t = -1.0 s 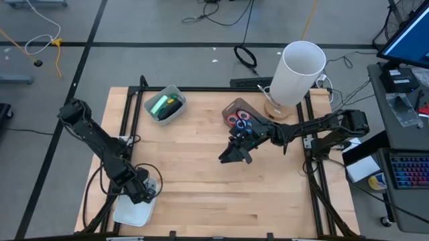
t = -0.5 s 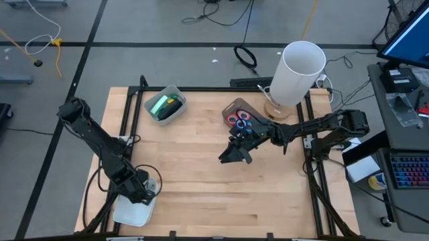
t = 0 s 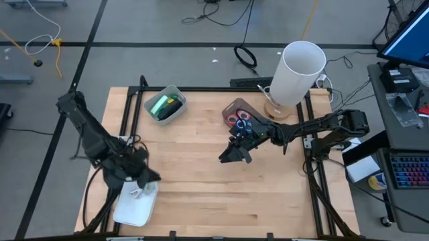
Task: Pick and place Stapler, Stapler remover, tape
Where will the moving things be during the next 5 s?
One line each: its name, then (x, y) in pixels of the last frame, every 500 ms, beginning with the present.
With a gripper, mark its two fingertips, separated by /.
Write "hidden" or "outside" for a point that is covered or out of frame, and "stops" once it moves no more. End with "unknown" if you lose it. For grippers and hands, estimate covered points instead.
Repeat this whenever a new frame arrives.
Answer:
robot's left gripper: (159, 179)/(161, 182) (173, 160)/(174, 166) (163, 136)/(163, 143) (160, 136)/(159, 142) (164, 127)/(165, 132) (164, 131)/(164, 136) (166, 132)/(167, 137) stops
robot's right gripper: (220, 161)/(219, 158) (224, 167)/(221, 162) (245, 154)/(242, 149) (265, 154)/(262, 149) (265, 143)/(263, 138) (265, 139)/(264, 135) (264, 138)/(263, 133) (268, 135)/(267, 130) stops

